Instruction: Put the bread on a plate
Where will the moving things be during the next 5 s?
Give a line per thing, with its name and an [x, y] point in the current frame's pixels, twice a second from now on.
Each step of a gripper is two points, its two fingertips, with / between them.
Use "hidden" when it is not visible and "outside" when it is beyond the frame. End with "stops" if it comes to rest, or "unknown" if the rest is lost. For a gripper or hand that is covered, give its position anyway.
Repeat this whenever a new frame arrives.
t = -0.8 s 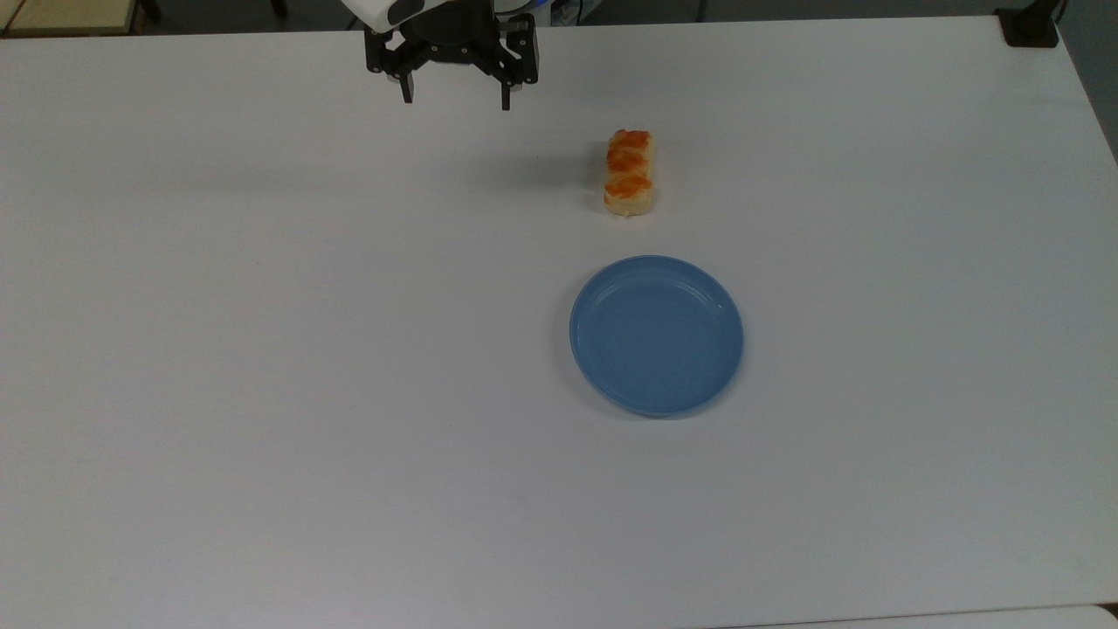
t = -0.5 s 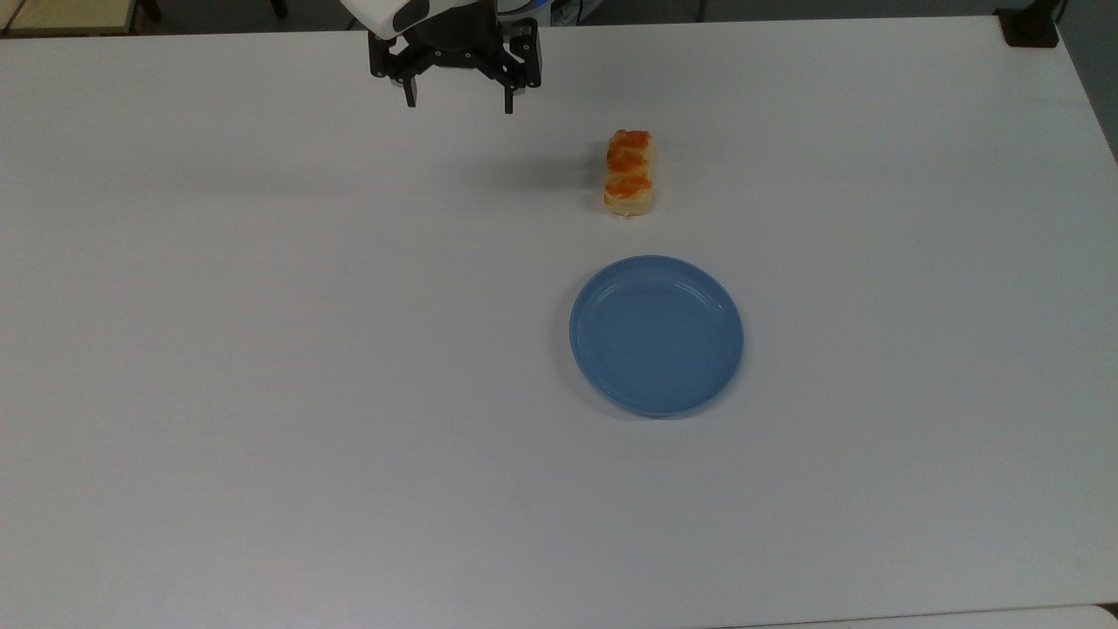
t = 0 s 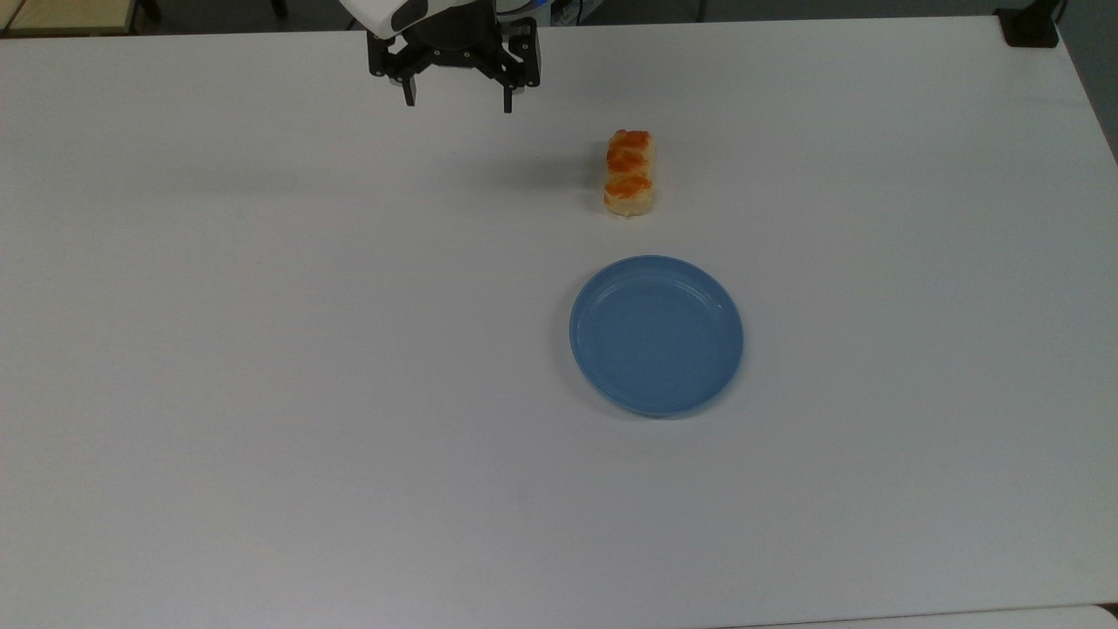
golden bread roll: [629, 173] [629, 173] [629, 173] [630, 174] [637, 181] [644, 218] [643, 286] [640, 341] stops
gripper: [415, 98]/[503, 104] [487, 87]/[573, 84] [569, 127]/[646, 124] [601, 173]/[668, 173] [622, 186]/[645, 186] [635, 220]/[650, 221] [634, 321]/[653, 322] [613, 328]/[683, 335] [575, 257]/[661, 270] [414, 101]/[509, 110] [383, 92]/[477, 96]

